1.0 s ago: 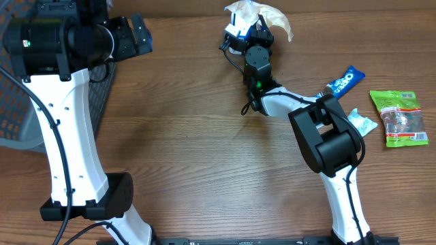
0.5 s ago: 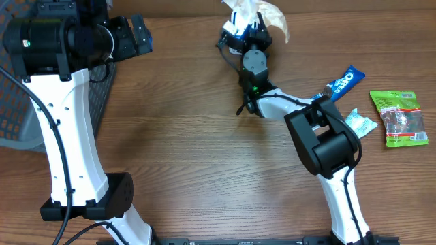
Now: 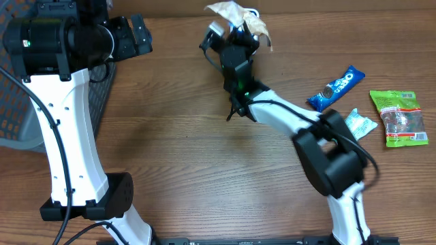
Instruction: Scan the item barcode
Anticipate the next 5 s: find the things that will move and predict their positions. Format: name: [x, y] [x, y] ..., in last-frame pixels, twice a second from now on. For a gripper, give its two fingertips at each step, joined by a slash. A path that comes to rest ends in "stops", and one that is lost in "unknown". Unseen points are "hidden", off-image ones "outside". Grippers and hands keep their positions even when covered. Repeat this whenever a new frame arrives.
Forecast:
beige snack pouch: [240, 18] [296, 21] [393, 75] [389, 111] stops
robot's right gripper: [243, 23]/[243, 23] [304, 30]/[304, 30] [416, 72]/[416, 72] [396, 84]/[408, 101] [372, 57]/[400, 73] [349, 123]/[391, 119] [372, 98]/[421, 98] [350, 121]/[391, 120] [337, 133]/[373, 134] [335, 135]/[371, 136] [335, 135]/[371, 136]

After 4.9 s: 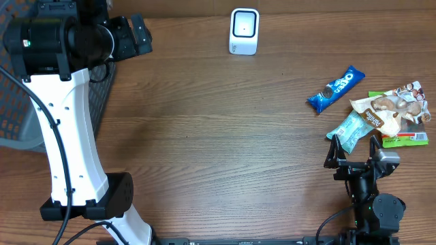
robot's left gripper: [106, 51]/[147, 37] [106, 51]/[147, 37] [91, 58]/[134, 41] [56, 84]/[109, 68] [33, 104]/[98, 98] [91, 94]/[138, 93] [112, 133]/[152, 133] [121, 143]/[158, 144] stops

